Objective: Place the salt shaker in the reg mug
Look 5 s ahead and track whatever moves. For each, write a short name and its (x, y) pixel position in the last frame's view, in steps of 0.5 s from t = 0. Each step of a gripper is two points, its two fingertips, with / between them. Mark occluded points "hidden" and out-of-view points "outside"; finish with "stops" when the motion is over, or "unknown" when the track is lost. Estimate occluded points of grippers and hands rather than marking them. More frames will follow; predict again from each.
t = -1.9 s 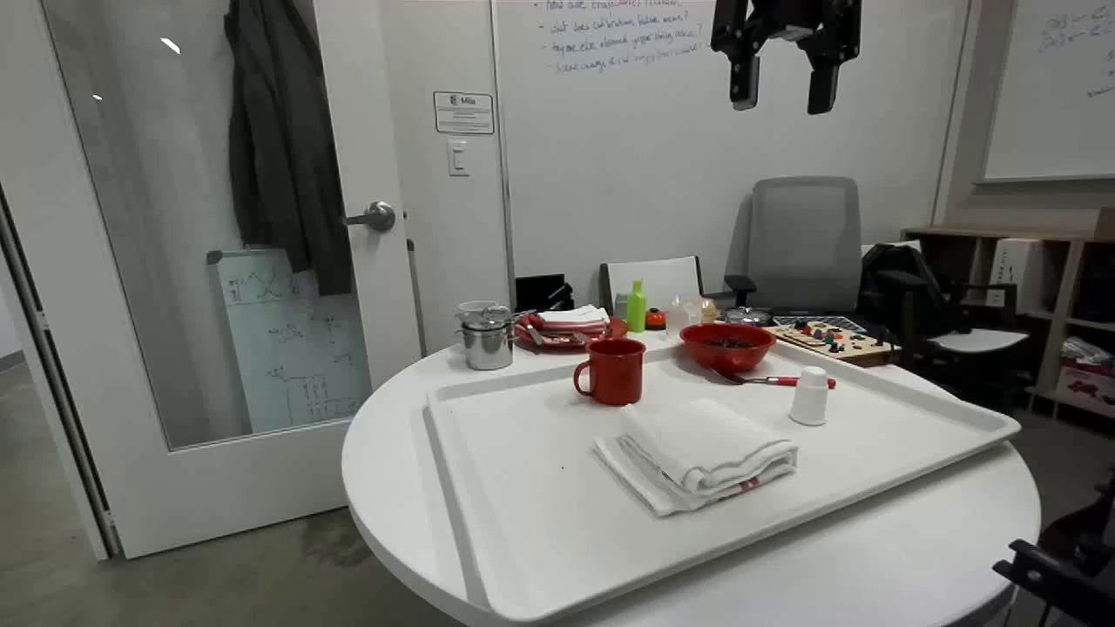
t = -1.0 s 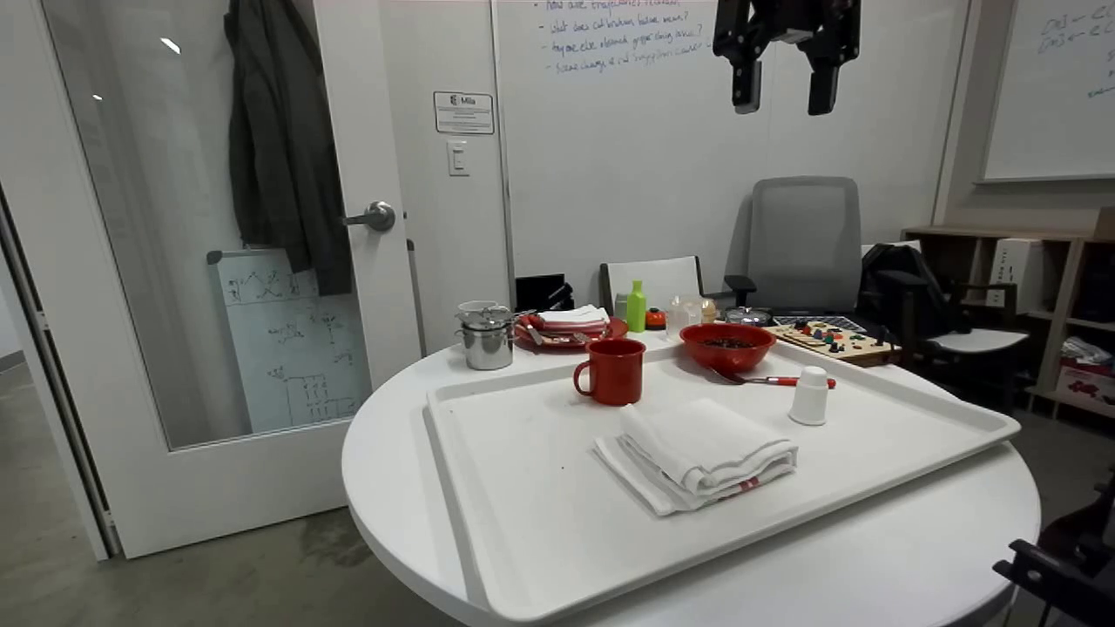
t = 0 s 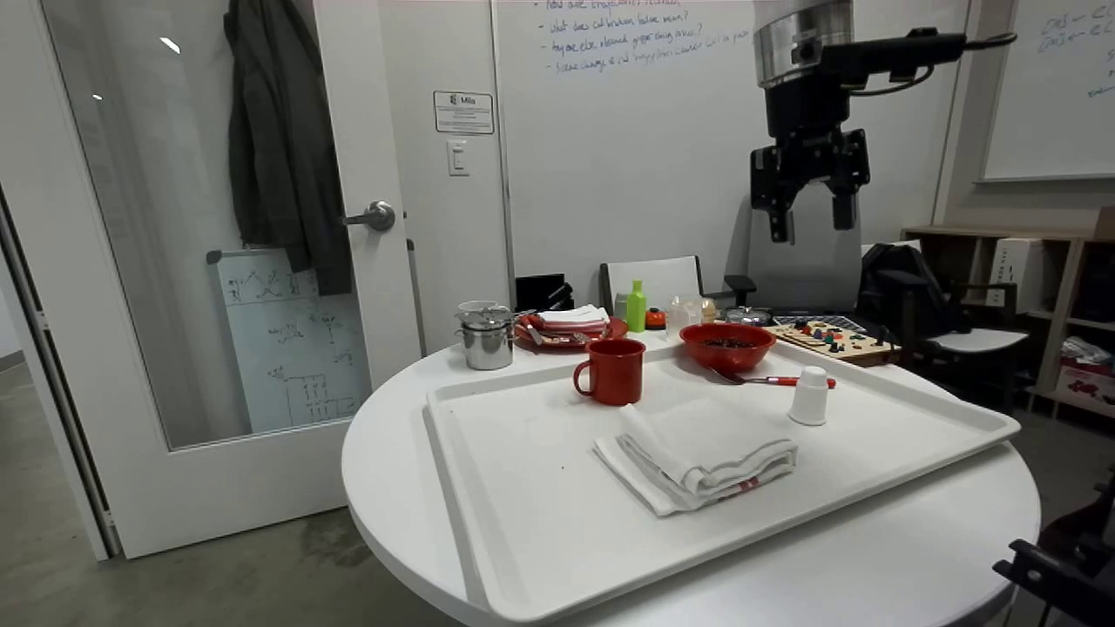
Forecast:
white salt shaker: (810, 395) (810, 395) (810, 395) (810, 395) (810, 395) (810, 395) (812, 394) (797, 373) (763, 272) (714, 222) (678, 217)
gripper: (842, 230)/(786, 248) (864, 281)/(809, 299) (854, 324)/(801, 342) (857, 352)/(804, 371) (856, 371)/(805, 391) (846, 377)/(800, 396) (824, 379)/(803, 387) (807, 359)/(788, 367) (774, 254)/(757, 261) (728, 198)/(710, 204) (674, 189)/(656, 194)

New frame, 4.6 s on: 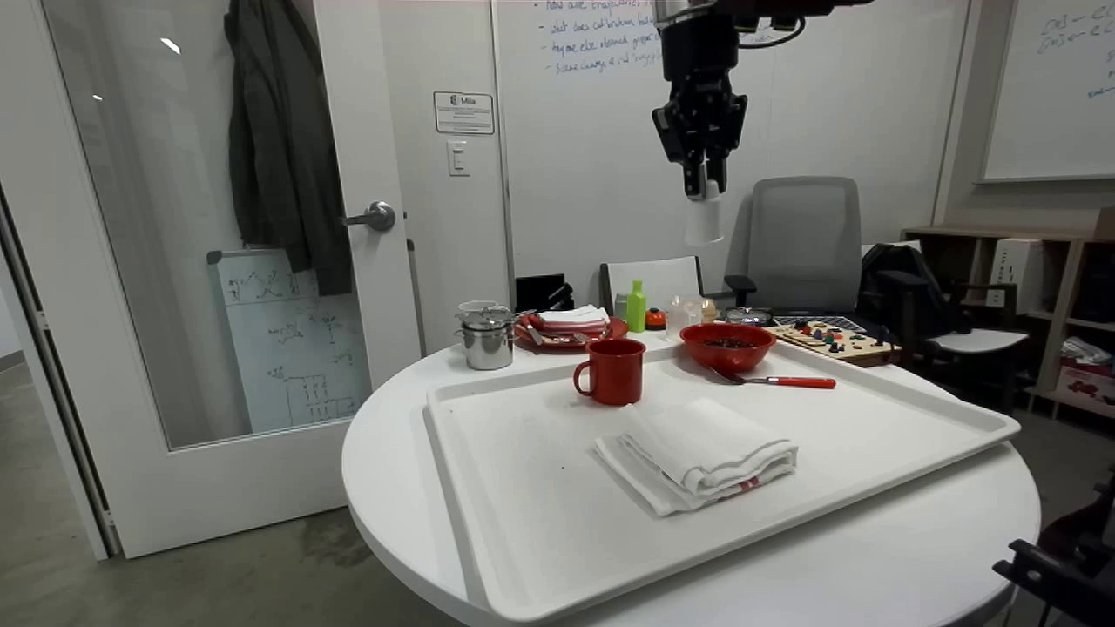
white salt shaker: (704, 212) (671, 219) (639, 225) (620, 231) (628, 281) (636, 324) (626, 306) (613, 284) (609, 289) (604, 306) (606, 317)
gripper: (716, 193)/(699, 199) (665, 188)/(647, 193) (637, 200)/(619, 205) (629, 216)/(611, 221) (636, 267)/(620, 274) (648, 316)/(632, 325) (636, 285)/(619, 293) (624, 264)/(607, 270) (620, 271)/(604, 278) (610, 289)/(594, 296) (623, 312)/(607, 320)

